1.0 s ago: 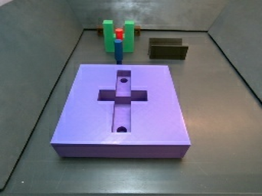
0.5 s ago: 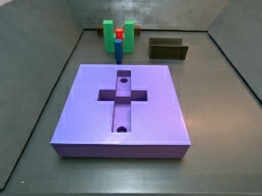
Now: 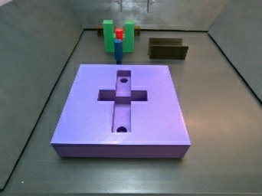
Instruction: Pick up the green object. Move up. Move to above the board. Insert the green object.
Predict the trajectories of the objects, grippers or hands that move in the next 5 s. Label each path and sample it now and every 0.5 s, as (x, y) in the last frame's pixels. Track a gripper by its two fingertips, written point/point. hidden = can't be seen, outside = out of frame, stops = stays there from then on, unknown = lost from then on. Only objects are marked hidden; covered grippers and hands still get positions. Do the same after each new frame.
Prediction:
green U-shaped block: (119, 36) (119, 36) (120, 36) (121, 36) (122, 35) (123, 36) (122, 33) (123, 23) hidden hidden hidden
robot gripper: (121, 11)/(148, 12) (120, 21)/(146, 22) (122, 25)/(143, 25) (125, 28)/(141, 29) (127, 31)/(139, 31) (128, 33)/(140, 33) (127, 29)/(139, 29) (128, 17)/(140, 17) outside outside outside

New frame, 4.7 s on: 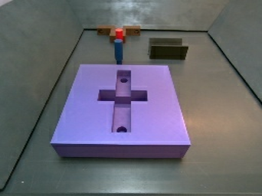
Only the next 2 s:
green U-shaped block: hidden hidden (115, 9) (117, 33) (119, 63)

